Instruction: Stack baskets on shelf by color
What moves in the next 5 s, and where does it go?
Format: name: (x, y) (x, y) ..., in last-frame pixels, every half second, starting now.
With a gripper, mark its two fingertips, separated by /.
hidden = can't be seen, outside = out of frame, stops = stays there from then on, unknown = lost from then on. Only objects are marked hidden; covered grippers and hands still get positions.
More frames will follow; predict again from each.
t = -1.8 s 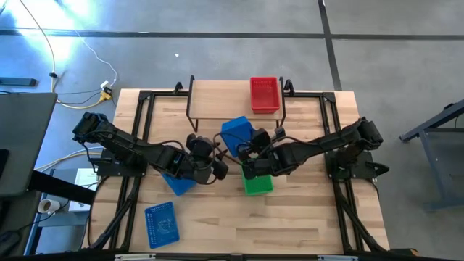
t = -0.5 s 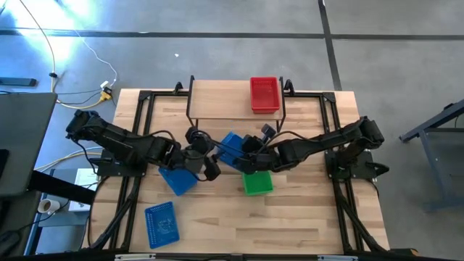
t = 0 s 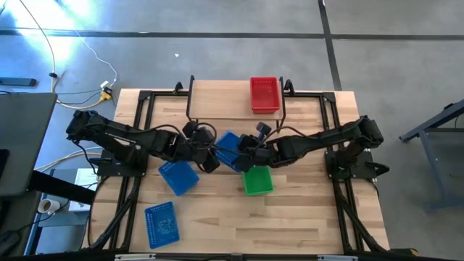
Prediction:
blue plastic basket: (231, 151) (229, 151) (227, 153) (225, 155) (218, 156) (208, 157) (196, 163) (185, 170) (179, 173) (179, 174) (182, 177)
robot's left gripper: (214, 137)/(219, 145) (216, 139)/(217, 141) (214, 141)/(214, 141) (213, 144)/(213, 144) (212, 144)/(212, 144) (197, 141)/(197, 141) (175, 149)/(175, 149) (168, 158)/(168, 158) (166, 162)/(166, 162) (166, 163)/(166, 163) (172, 168)/(172, 168)
robot's right gripper: (240, 141)/(240, 141) (238, 141)/(238, 141) (236, 144)/(236, 144) (233, 147)/(233, 147) (229, 149)/(232, 144) (228, 153)/(231, 145) (230, 162)/(233, 154) stops

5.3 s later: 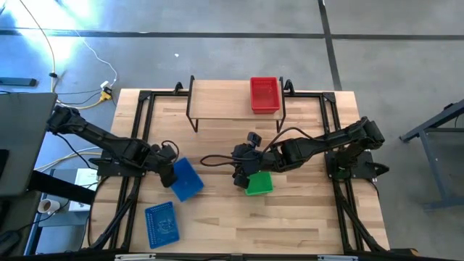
blue plastic basket: (184, 179) (184, 179) (185, 180) (186, 181) (186, 182) (186, 182) (189, 181) (193, 181) stops
blue plastic basket: (183, 180) (183, 180) (185, 181) (186, 181) (186, 182) (186, 182) (189, 181) (193, 181) stops
robot's left gripper: (174, 169)/(174, 169) (173, 169)/(174, 171) (174, 168)/(176, 174) (171, 165)/(174, 171) (161, 168)/(163, 174) (160, 172)/(163, 178) (166, 166)/(169, 172) (177, 163)/(180, 169) (168, 158)/(172, 164) (157, 177)/(162, 182) (151, 192)/(154, 199)

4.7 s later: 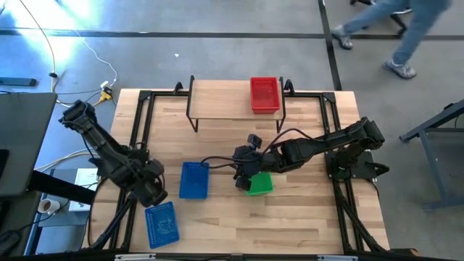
blue plastic basket: (162, 225) (162, 225) (162, 225) (162, 225) (159, 226) (160, 221) (163, 213) (171, 194) (182, 175) (188, 172) (191, 178)
robot's left gripper: (152, 182)/(157, 188) (154, 196)/(155, 203) (157, 202)/(156, 209) (157, 204)/(157, 212) (158, 207)/(158, 209) (159, 206)/(159, 206) (158, 195)/(158, 195) (167, 177)/(167, 177) (178, 153)/(178, 153) (188, 155)/(188, 155) (192, 160)/(192, 160)

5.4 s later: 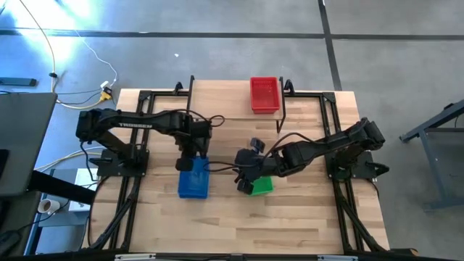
robot's left gripper: (195, 158)/(195, 158) (194, 161)/(194, 161) (194, 157)/(194, 158) (194, 156)/(193, 160) (194, 158)/(193, 161) (193, 162)/(193, 162) (193, 159)/(192, 164) (193, 153)/(192, 159) (192, 151)/(191, 157) (185, 155)/(184, 162) (177, 162)/(175, 169)
robot's right gripper: (233, 169)/(236, 161) (234, 170)/(237, 162) (234, 170)/(237, 162) (234, 170)/(237, 162) (234, 170)/(237, 162) (234, 171)/(237, 163) (234, 172)/(237, 164) (242, 168)/(246, 161) (255, 163)/(261, 158) (261, 164)/(267, 161) (262, 170)/(268, 167)

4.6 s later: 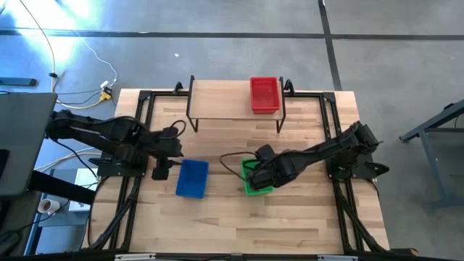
robot's left gripper: (184, 157)/(182, 164) (176, 163)/(174, 170) (175, 166)/(172, 173) (180, 174)/(177, 181) (180, 174)/(177, 181) (180, 174)/(177, 181) (180, 174)/(177, 181) (181, 170)/(179, 177) stops
robot's right gripper: (260, 165)/(267, 162) (262, 171)/(268, 168) (262, 174)/(270, 171) (272, 170)/(280, 165) (280, 166)/(287, 161) (282, 158)/(290, 153) (284, 160)/(292, 157) (264, 175)/(270, 172) (251, 175)/(255, 171) (253, 171)/(259, 167) (260, 174)/(267, 172)

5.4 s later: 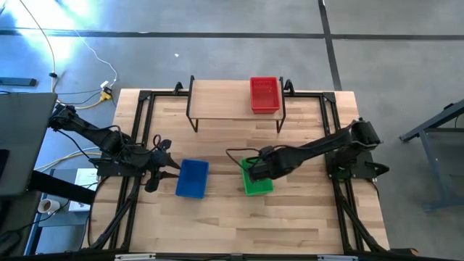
green plastic basket: (257, 175) (256, 176) (254, 175) (242, 165) (231, 156) (227, 115) (223, 73) (228, 74) (228, 92) (233, 96) (235, 98)
robot's right gripper: (262, 172)/(270, 170) (264, 177)/(271, 174) (267, 175)/(267, 175) (258, 170)/(258, 170) (243, 152)/(243, 152) (234, 112)/(234, 112) (233, 78)/(233, 78) (237, 76)/(237, 76) (238, 95)/(238, 95) (244, 100)/(244, 100) (244, 99)/(246, 99)

